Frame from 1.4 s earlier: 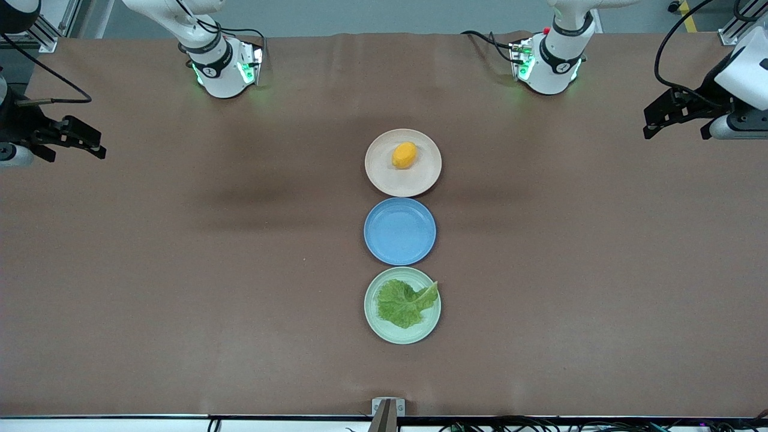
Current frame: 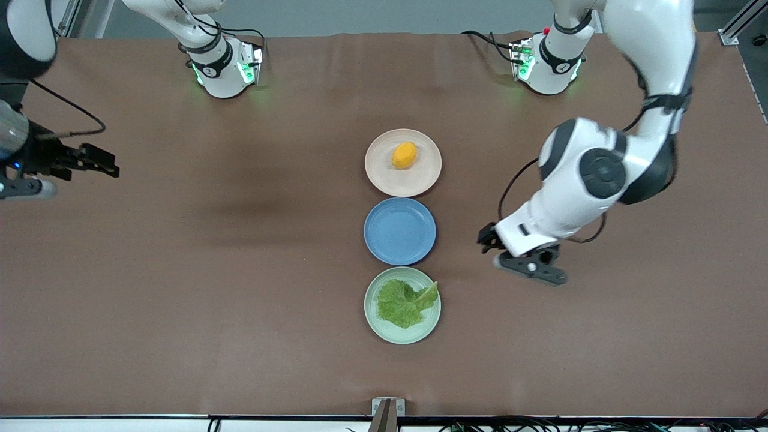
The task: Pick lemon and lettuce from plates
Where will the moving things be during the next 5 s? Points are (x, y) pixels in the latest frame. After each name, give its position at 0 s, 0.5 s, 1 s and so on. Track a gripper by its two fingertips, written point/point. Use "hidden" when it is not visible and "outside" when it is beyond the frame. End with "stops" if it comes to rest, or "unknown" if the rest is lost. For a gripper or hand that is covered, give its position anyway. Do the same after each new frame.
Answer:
yellow lemon: (404, 155) (404, 155) (404, 155) (404, 155) (404, 155) (404, 155) (404, 155) (384, 171) (319, 208) (231, 236) (211, 248)
green lettuce leaf: (406, 302) (406, 302) (406, 302) (405, 303) (409, 305) (453, 309) (511, 281) (548, 263) (553, 262) stops
robot's left gripper: (487, 249)/(525, 262) (433, 282)/(455, 295) (409, 292)/(425, 303) (410, 296)/(421, 305) (415, 304)/(417, 306) (477, 301)/(479, 302) (554, 266)/(556, 267) (561, 254)/(564, 255) (564, 256)/(583, 259) (607, 242)/(653, 246) (643, 194)/(697, 195)
robot's right gripper: (72, 175)/(115, 172) (99, 202)/(139, 203) (203, 183)/(237, 198) (329, 144)/(357, 163) (379, 138)/(403, 156) (392, 151)/(413, 169) (399, 155)/(414, 166) (386, 166)/(401, 177) (307, 212)/(326, 222) (220, 242)/(241, 244) (189, 257)/(210, 256)

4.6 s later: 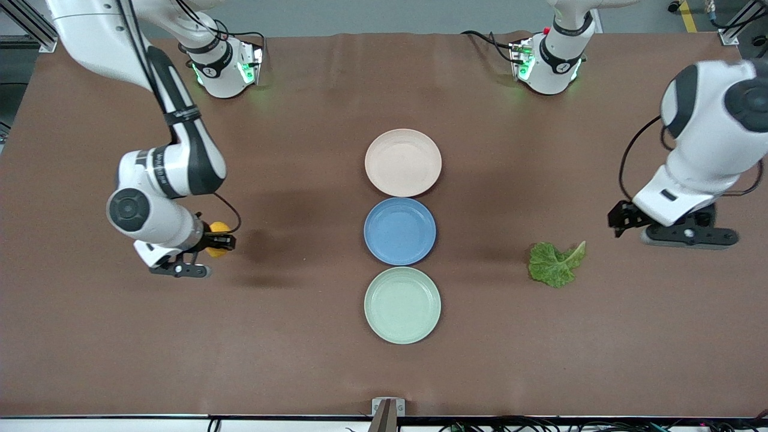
yellow lemon: (217, 239) (210, 250) (210, 257) stops
robot's left gripper: (619, 234)/(668, 237) (643, 184)/(697, 186) (635, 135)/(687, 138) (637, 124)/(689, 127) (637, 130)/(688, 132) (634, 141)/(686, 144) stops
robot's right gripper: (208, 245)/(229, 247) (193, 259)/(213, 258) (200, 264)/(220, 262) (202, 269)/(224, 267) (180, 269)/(213, 265) (118, 249)/(155, 247) (65, 231)/(107, 231) (56, 217)/(99, 218) (48, 198)/(92, 198) (53, 177)/(98, 176) (50, 166)/(95, 164)

